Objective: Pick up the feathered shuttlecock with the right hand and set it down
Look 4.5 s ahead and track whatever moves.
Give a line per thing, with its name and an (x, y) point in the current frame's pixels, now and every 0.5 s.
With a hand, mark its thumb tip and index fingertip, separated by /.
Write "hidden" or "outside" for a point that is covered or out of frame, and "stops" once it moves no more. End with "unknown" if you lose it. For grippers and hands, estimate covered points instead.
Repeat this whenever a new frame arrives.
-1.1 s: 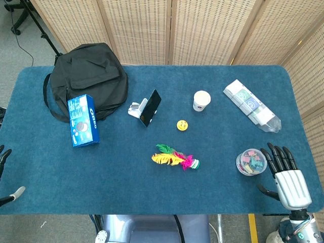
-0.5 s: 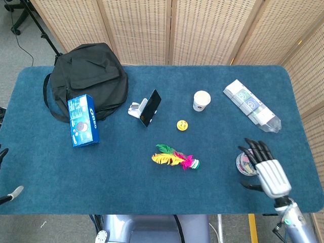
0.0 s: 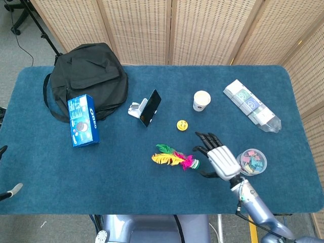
colourful feathered shuttlecock: (177, 158) (177, 158) (177, 158) (177, 158) (177, 158) (176, 158) (164, 156) (157, 155) (179, 153) (183, 160)
right robot hand: (199, 172)/(193, 149) (173, 171)/(167, 150) (164, 167)/(156, 148) (164, 165)/(157, 148) (166, 162)/(162, 153) (165, 161)/(164, 155) (158, 161)/(157, 154) (162, 156)/(164, 151) (185, 153)/(185, 145) (190, 166)/(187, 137)

